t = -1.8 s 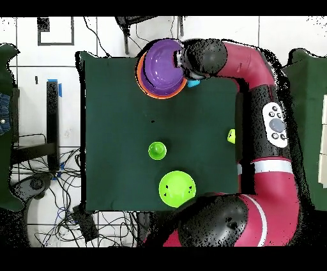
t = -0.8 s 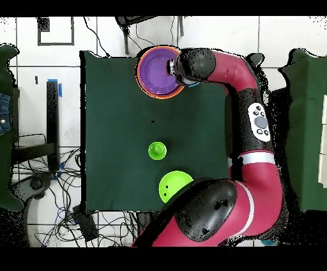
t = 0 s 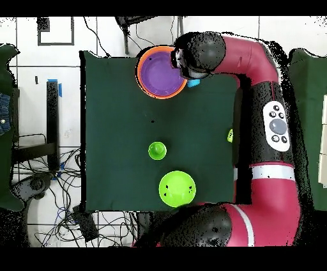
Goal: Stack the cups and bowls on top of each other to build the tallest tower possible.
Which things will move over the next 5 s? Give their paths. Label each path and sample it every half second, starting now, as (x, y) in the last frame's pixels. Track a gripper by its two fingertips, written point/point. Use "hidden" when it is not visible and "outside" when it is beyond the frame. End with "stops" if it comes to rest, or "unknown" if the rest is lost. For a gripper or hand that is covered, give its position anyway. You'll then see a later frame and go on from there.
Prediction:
gripper: (179, 60)/(191, 58) (181, 52)/(195, 50) (188, 48)/(203, 47) (187, 67)/(201, 66) (182, 88)/(195, 87) (180, 104)/(192, 103) (176, 113)/(188, 112) (170, 113)/(181, 113) (169, 115)/(179, 116) (170, 123)/(181, 124) (187, 139)/(199, 142)

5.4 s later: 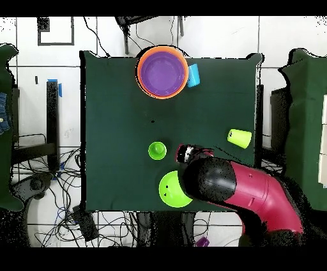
gripper: (192, 147)/(204, 150) (186, 157)/(198, 159) (182, 157)/(194, 159) (175, 150)/(186, 151) (175, 150)/(186, 151) (182, 151)/(192, 152) (184, 151)/(193, 154) (180, 156)/(188, 158) (179, 154)/(188, 156) (199, 153)/(209, 156) (210, 158)/(220, 161)

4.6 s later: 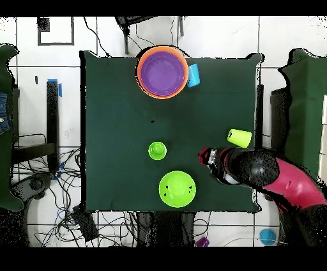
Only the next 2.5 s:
gripper: (200, 153)/(210, 156) (210, 158)/(220, 161) (209, 166)/(220, 169) (210, 179)/(222, 182) (207, 178)/(219, 180) (203, 174)/(216, 175)

